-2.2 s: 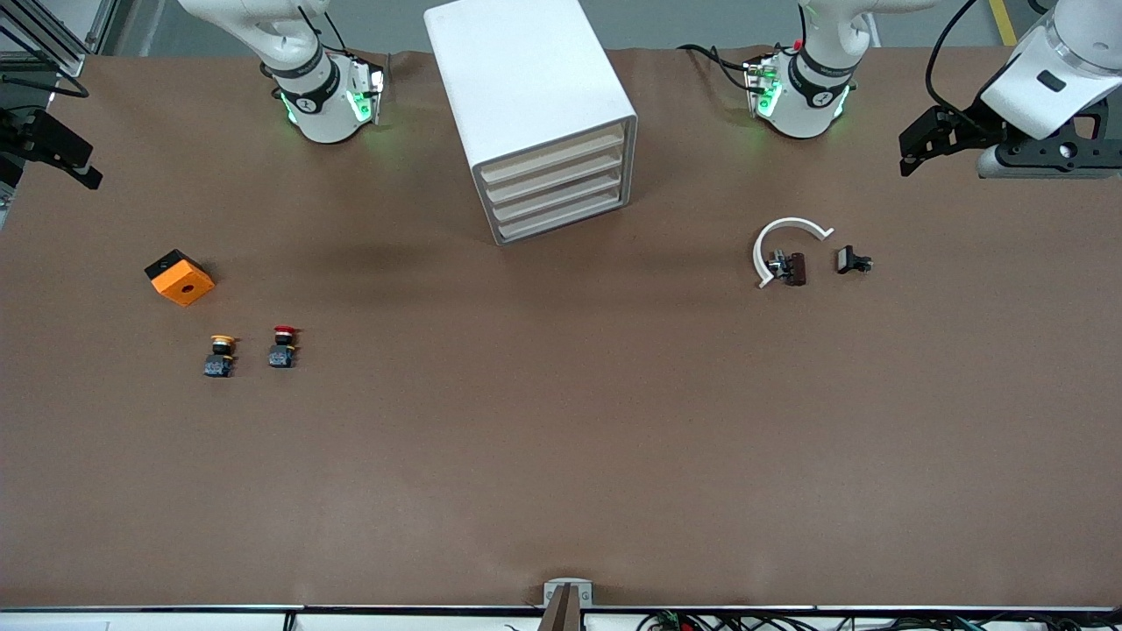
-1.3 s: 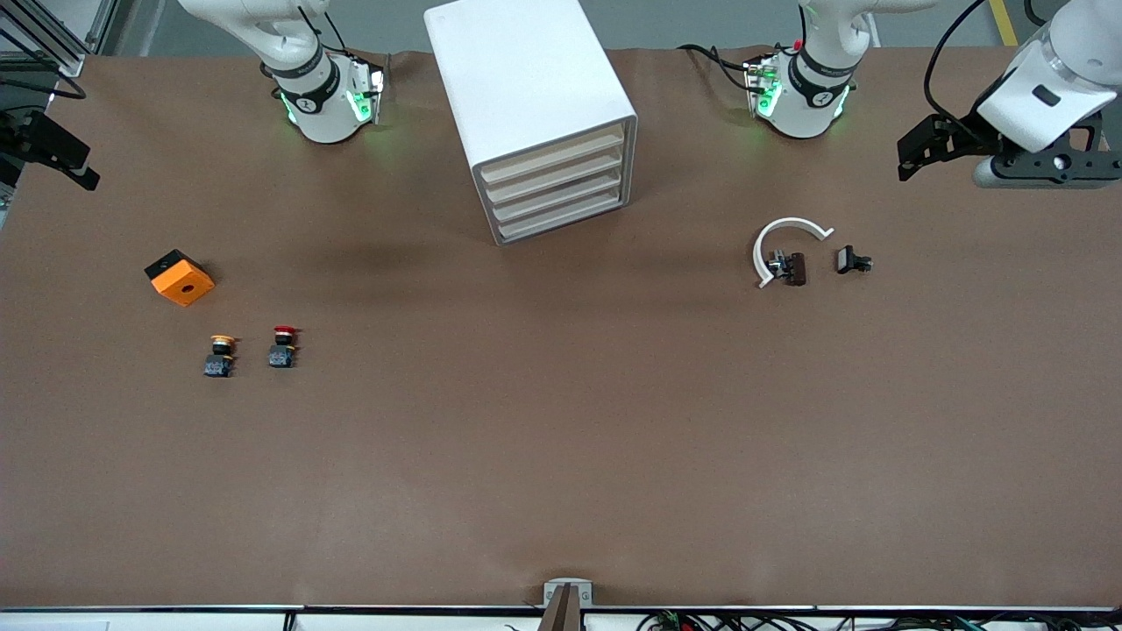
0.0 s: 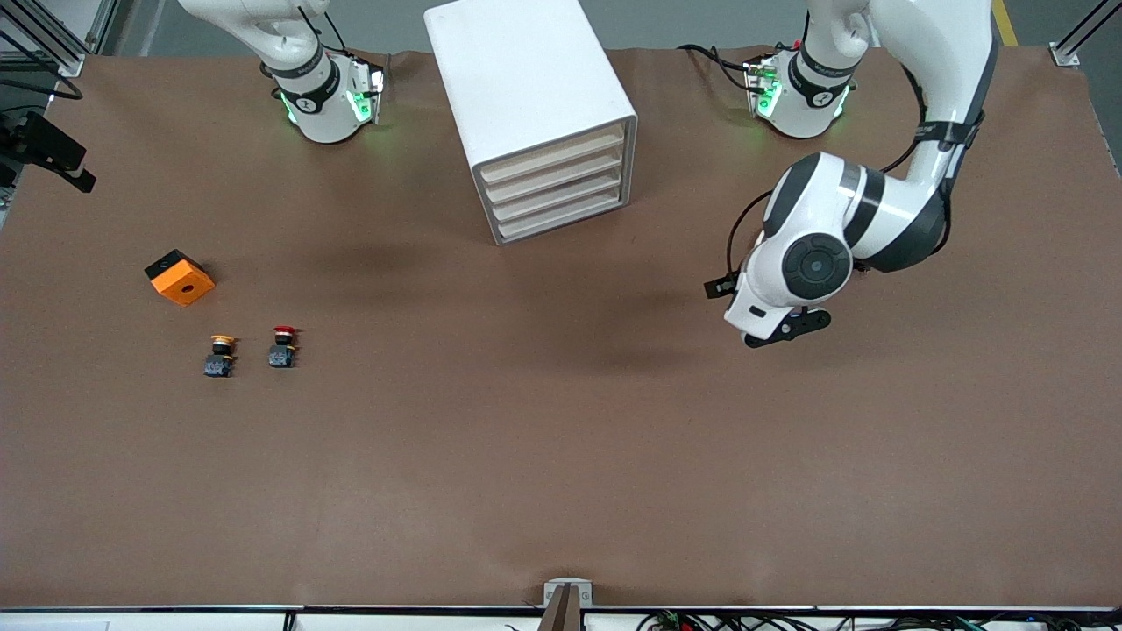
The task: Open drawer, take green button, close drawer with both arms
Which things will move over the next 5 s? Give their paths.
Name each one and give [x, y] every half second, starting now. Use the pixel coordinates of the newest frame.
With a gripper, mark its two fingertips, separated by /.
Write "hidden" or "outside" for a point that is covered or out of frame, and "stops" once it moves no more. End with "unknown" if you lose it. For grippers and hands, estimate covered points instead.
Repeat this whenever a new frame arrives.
robot's left gripper: [719, 286]/[769, 270] [679, 295]/[715, 262] [656, 255]/[680, 217] [637, 243]/[651, 205] [630, 239]/[637, 204] [628, 233]/[629, 208] [617, 209]/[617, 193] [611, 199]/[612, 184] [606, 183]/[606, 169] [606, 179]/[606, 175] [610, 185]/[610, 180]
robot's right gripper: [15, 181]/[90, 187] [14, 182]/[89, 187] [13, 182]/[89, 187] [15, 182]/[90, 187] [15, 182]/[90, 188] [17, 181]/[91, 187] [21, 181]/[94, 189] [23, 181]/[96, 190] [23, 182]/[96, 191] [25, 187]/[98, 195] [53, 229]/[123, 237]

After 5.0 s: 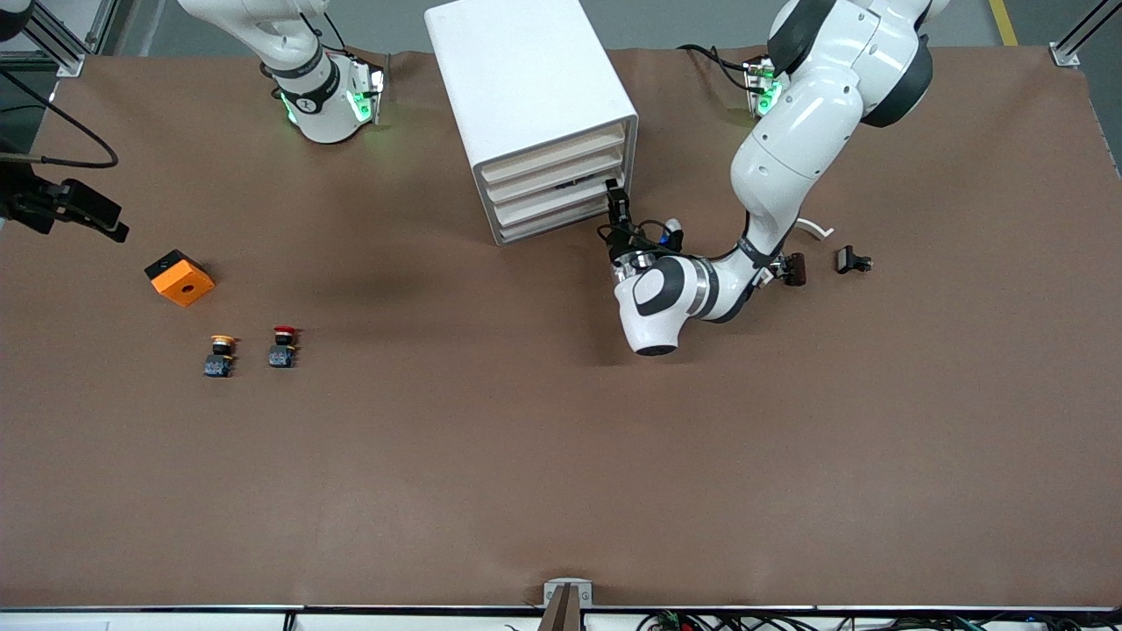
white drawer: [556, 195] [561, 205] [566, 215] [571, 222] stops
green push button: [575, 179] [582, 193] [591, 210] [597, 222] [599, 230] stops
robot's left gripper: [609, 184]/[609, 180] [619, 204]/[619, 200] [627, 222]/[627, 217] [633, 232]/[633, 228] [642, 242]/[642, 237] [644, 252]/[644, 232] [639, 242]/[643, 215] [656, 249]/[666, 219] [672, 265]/[699, 229] [660, 291]/[700, 261] [659, 333]/[701, 306]
robot's right gripper: [53, 227]/[122, 235] [59, 247]/[128, 254] [91, 273]/[156, 281] [107, 271]/[168, 288] [271, 240]/[315, 279] [393, 211]/[427, 257] [481, 196]/[510, 242] [524, 207]/[546, 252] [549, 216]/[568, 260] [559, 218]/[580, 260] [569, 228]/[590, 268]

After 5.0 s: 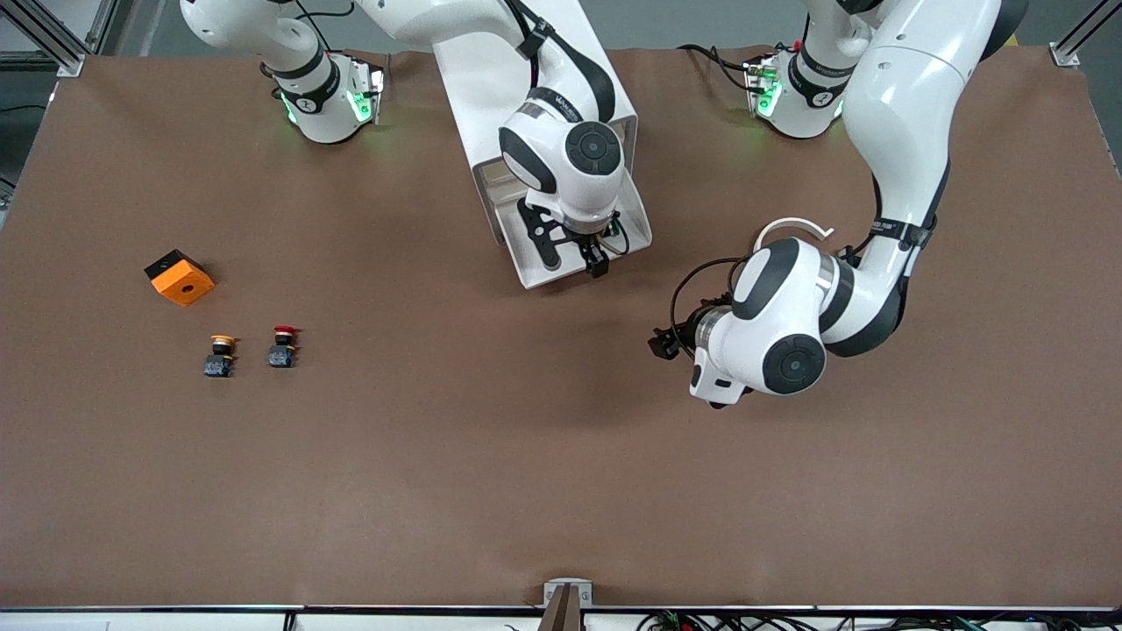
green push button: [600, 231] [600, 231] [600, 231] [600, 231] [602, 232] [611, 236] [600, 245] [549, 260] [478, 286] [403, 315] [332, 344]
robot's left gripper: [659, 332]/[701, 305] [673, 346]/[717, 321] [668, 348]/[714, 326] [640, 331]/[687, 316] [635, 322]/[682, 309] [635, 326]/[681, 313] [629, 322]/[675, 310] [628, 321]/[673, 308] [603, 303]/[646, 288] [581, 280]/[624, 267] [564, 258]/[606, 245]
robot's right gripper: [569, 228]/[589, 268] [576, 219]/[598, 259] [578, 216]/[600, 255] [579, 218]/[598, 253] [588, 224]/[598, 241] [601, 229]/[613, 245] [585, 240]/[602, 253] [528, 259]/[549, 272] [422, 304]/[446, 313] [305, 343]/[331, 348] [319, 354]/[342, 358]

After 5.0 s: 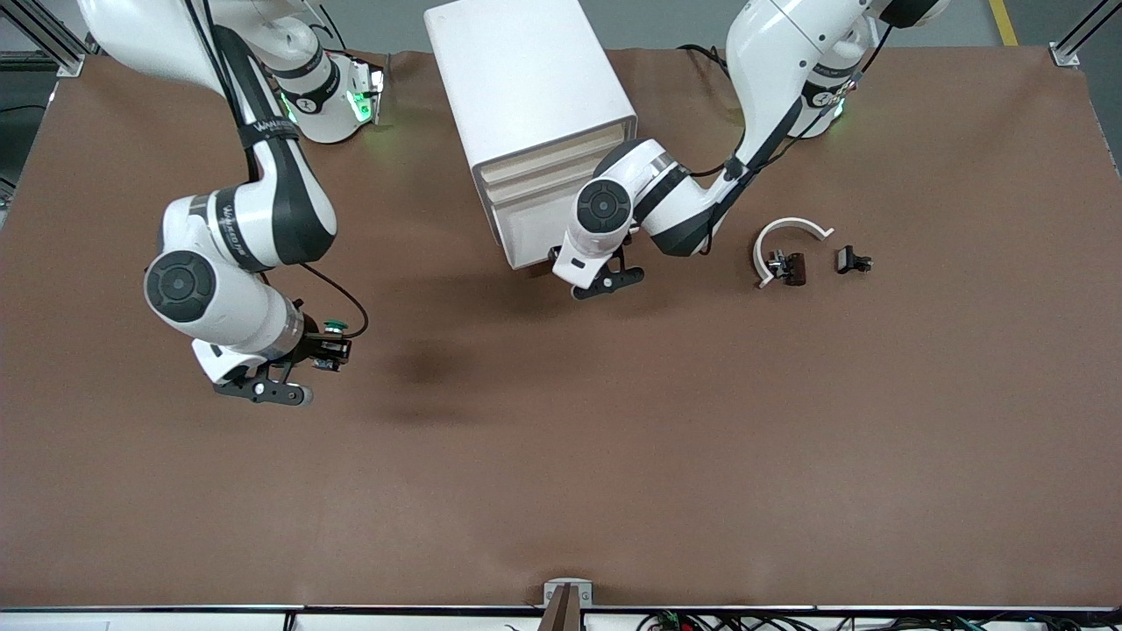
white drawer: [566, 216] [560, 204] [556, 196] stops
robot's left gripper: [565, 259]/[607, 246] [552, 242]/[593, 227] [544, 238]/[584, 220] [530, 226]/[568, 207] [529, 227]/[567, 207] [540, 251]/[577, 228] [577, 291]/[616, 266] [638, 318]/[678, 291] [721, 305]/[770, 284] [804, 274]/[858, 266] [860, 236]/[918, 233]
robot's right gripper: [318, 354]/[341, 358] [328, 352]/[348, 355] [325, 350]/[345, 352] [332, 347]/[351, 349] [330, 346]/[350, 348] [326, 346]/[345, 348] [326, 346]/[346, 348] [310, 350]/[353, 355] [281, 354]/[329, 358] [215, 332]/[272, 339] [155, 310]/[219, 316]

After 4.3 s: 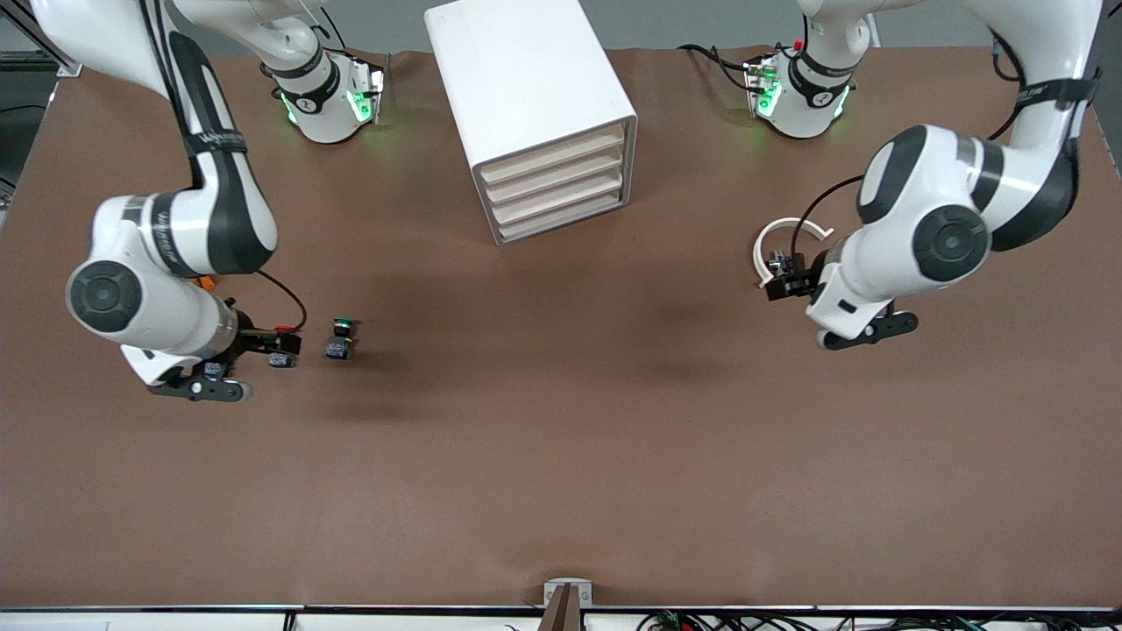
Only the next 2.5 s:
robot's left gripper: [776, 290]/[829, 277] [855, 243]/[912, 240] [857, 231]/[916, 230] [853, 229]/[915, 231] [874, 218]/[939, 219] [897, 192]/[966, 193]
robot's right gripper: [237, 344]/[290, 349] [178, 313]/[239, 320] [124, 316]/[191, 318] [115, 319]/[184, 320] [64, 289]/[137, 296] [40, 271]/[113, 281]

